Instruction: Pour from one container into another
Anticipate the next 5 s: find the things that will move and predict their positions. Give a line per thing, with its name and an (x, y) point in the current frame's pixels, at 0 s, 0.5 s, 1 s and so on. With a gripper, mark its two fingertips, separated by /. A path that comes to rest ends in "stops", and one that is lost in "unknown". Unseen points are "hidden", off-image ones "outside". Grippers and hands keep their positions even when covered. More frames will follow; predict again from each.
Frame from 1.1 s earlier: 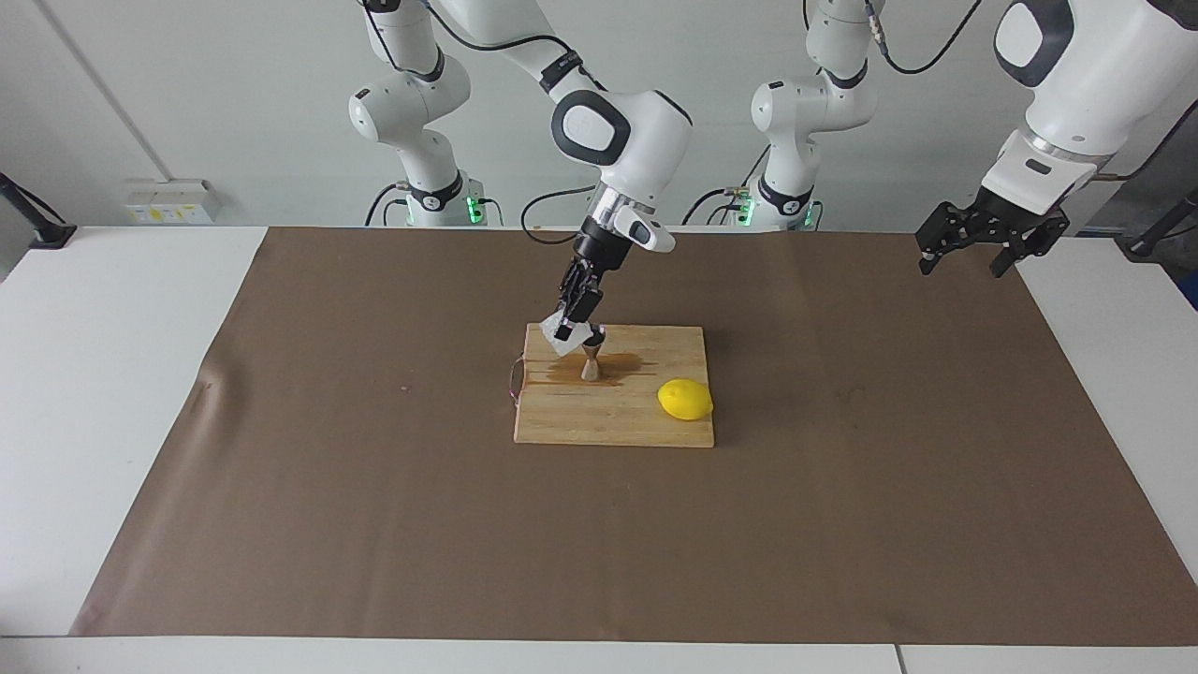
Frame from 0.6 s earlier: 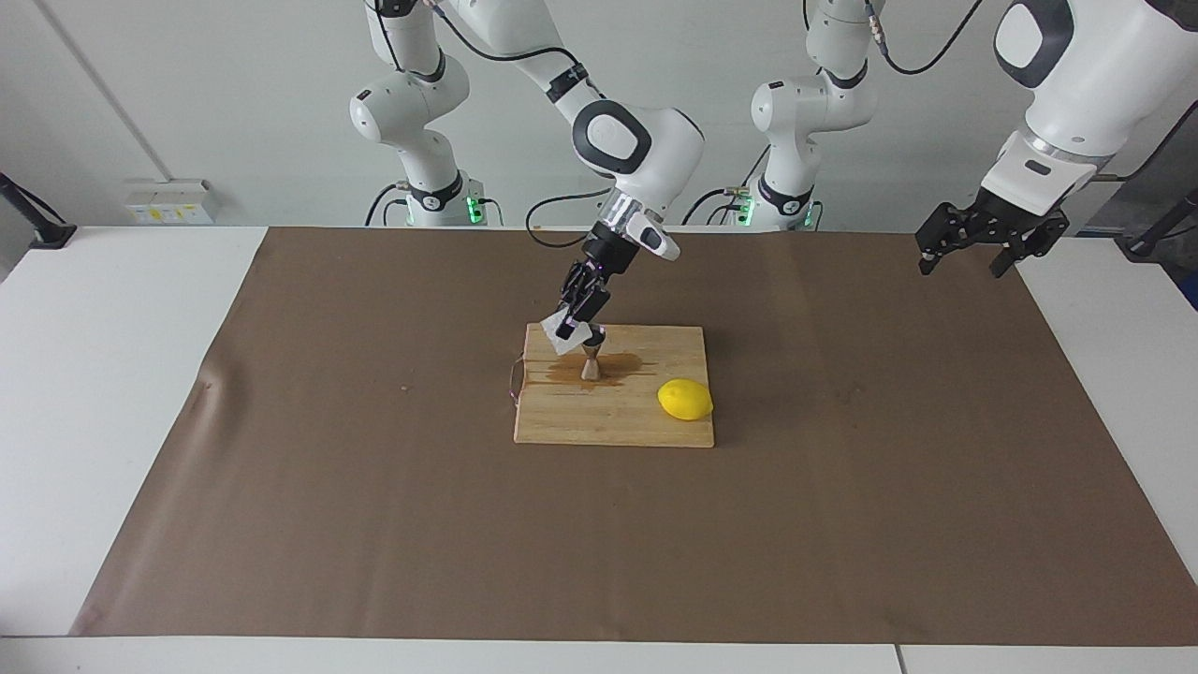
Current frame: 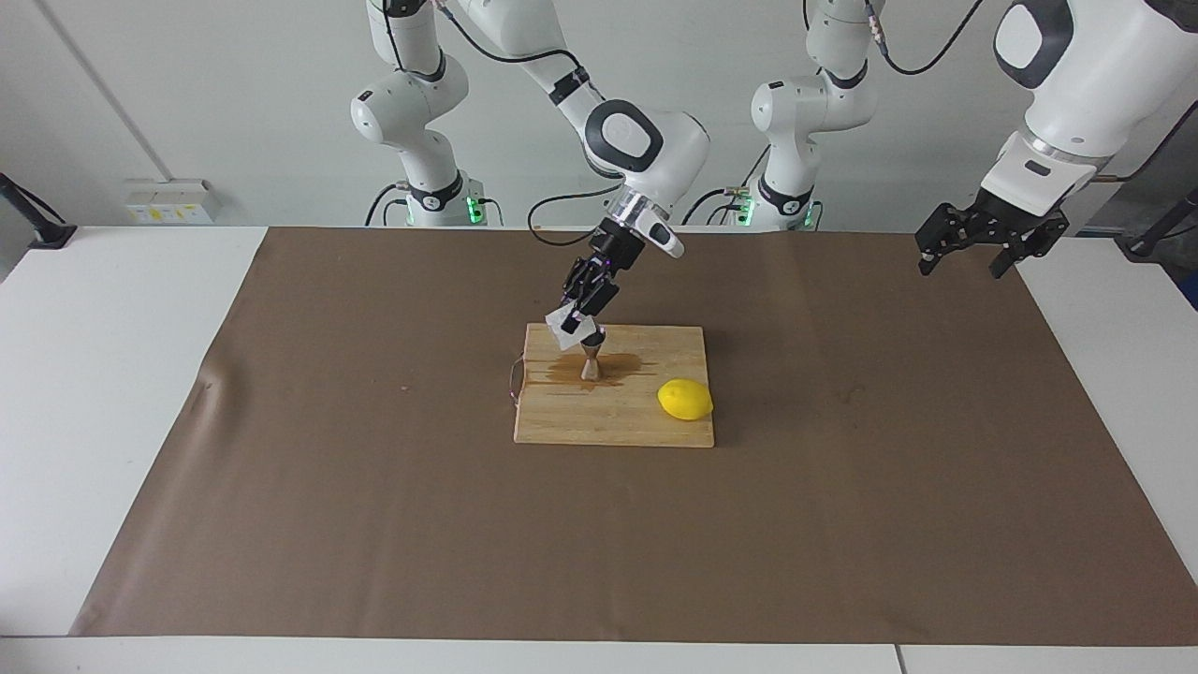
small translucent white cup: (569, 326) (571, 324) (571, 322) (572, 319) (573, 317) (573, 314) (559, 315) (539, 317) (530, 322) (486, 348) (439, 363)
robot's right gripper: (566, 331)/(559, 321) (566, 329)/(558, 320) (572, 324)/(563, 315) (570, 323)/(559, 315) (570, 322)/(560, 313) (568, 314)/(560, 306) (560, 317)/(557, 308) (529, 319)/(533, 305) (503, 345)/(510, 326) (469, 367)/(477, 345) (428, 380)/(437, 356)

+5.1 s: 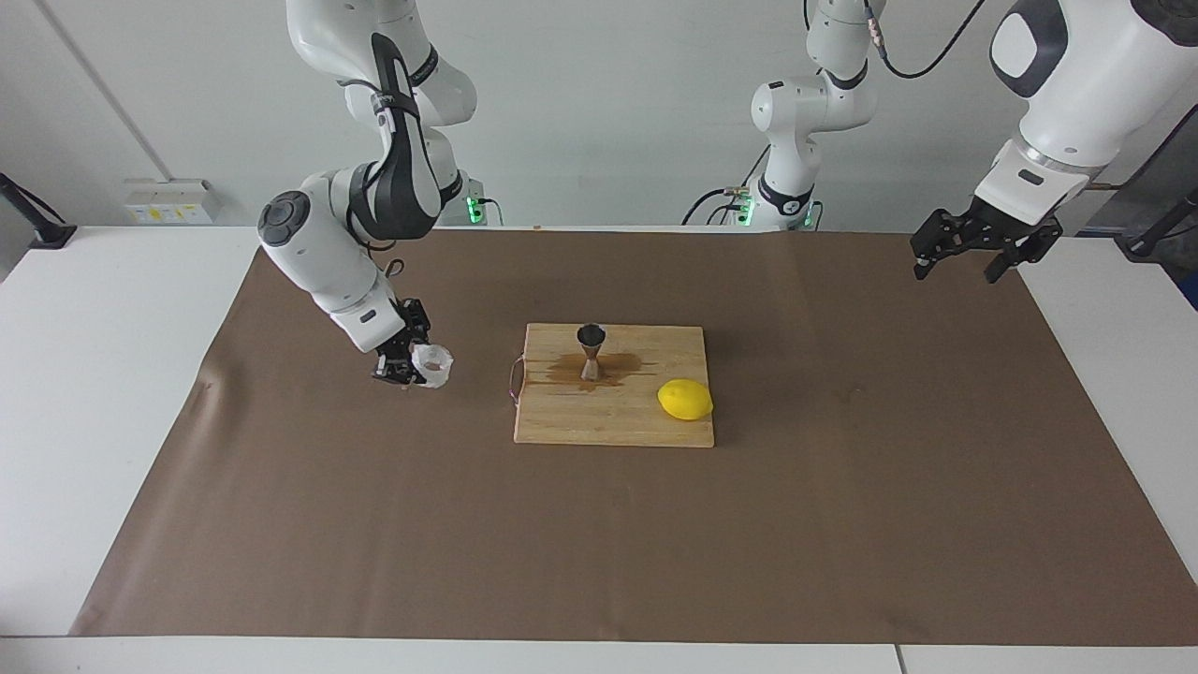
small translucent white cup: (429, 365) (407, 369) (405, 373) stops
robot's right gripper: (422, 380)/(431, 357) (401, 382)/(408, 359) (399, 393)/(407, 371) (396, 399)/(407, 366) (386, 405)/(402, 361) (373, 402)/(394, 358) (342, 380)/(373, 336) (316, 354)/(365, 316) (317, 335)/(385, 316) (313, 289)/(380, 291) (297, 261)/(363, 267)

